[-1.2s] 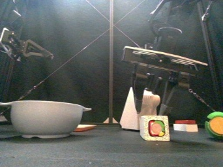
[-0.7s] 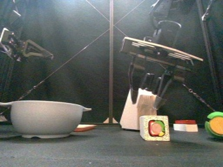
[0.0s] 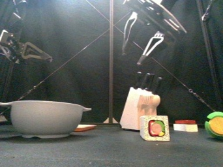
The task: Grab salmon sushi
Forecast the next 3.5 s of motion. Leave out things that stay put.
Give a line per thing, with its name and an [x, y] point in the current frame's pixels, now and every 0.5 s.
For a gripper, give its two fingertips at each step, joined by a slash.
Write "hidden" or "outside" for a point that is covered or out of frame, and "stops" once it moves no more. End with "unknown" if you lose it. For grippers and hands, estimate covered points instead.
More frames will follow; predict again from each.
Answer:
left gripper: [51, 60]/[50, 61] [49, 64]/[48, 65] [48, 65]/[47, 65] [48, 64]/[46, 64] [47, 65]/[46, 65] stops
right gripper: [124, 55]/[139, 65] [146, 39]/[156, 50] [170, 61]/[181, 70] [183, 100]/[196, 104] [182, 111]/[194, 114] [180, 118]/[193, 119] [181, 122]/[194, 122] [182, 123]/[195, 123]

